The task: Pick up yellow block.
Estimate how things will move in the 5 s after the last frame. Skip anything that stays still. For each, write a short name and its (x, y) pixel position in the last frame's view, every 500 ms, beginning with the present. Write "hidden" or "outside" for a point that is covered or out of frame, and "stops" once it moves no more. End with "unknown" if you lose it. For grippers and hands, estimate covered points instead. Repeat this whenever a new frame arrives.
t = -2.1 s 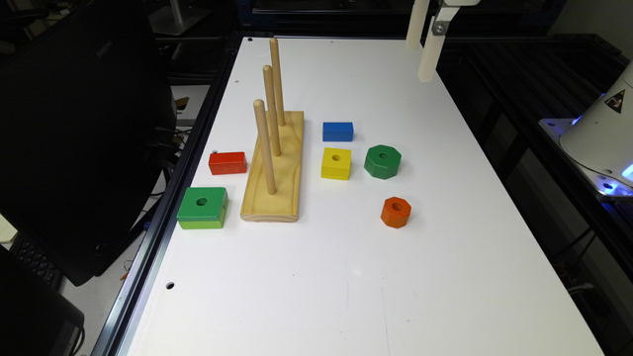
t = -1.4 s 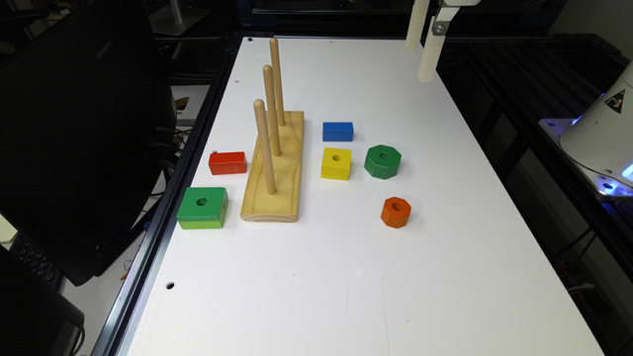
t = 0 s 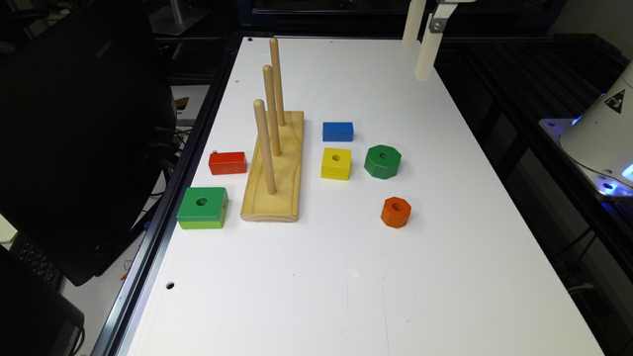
gripper: (414, 56) (404, 58) (391, 61) (391, 61) (376, 64) (373, 69) (366, 84) (364, 85) (358, 103) (356, 117) (356, 122)

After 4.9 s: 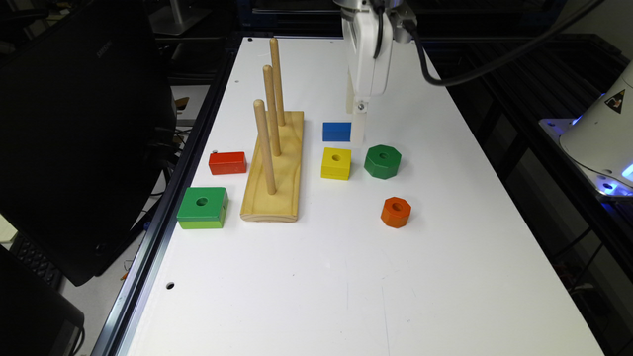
gripper: (356, 118) (353, 130) (348, 128) (344, 137) (340, 143) (341, 144) (340, 153) stops

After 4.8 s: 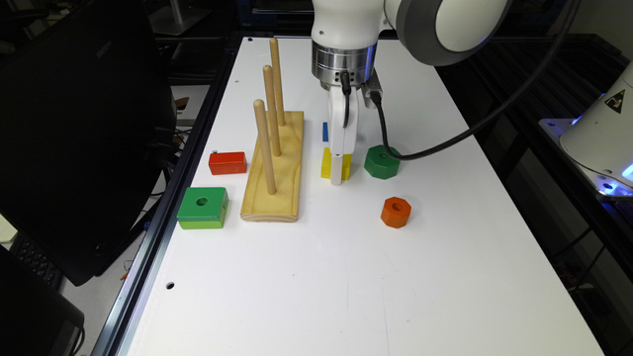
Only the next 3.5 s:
yellow square block: (336, 163) (337, 163) (338, 162) (338, 161) (338, 154) (338, 142) (341, 118) (342, 108)
gripper: (338, 157) (338, 157) (338, 157) (338, 157) (337, 154) (337, 143) (342, 119) (344, 100)

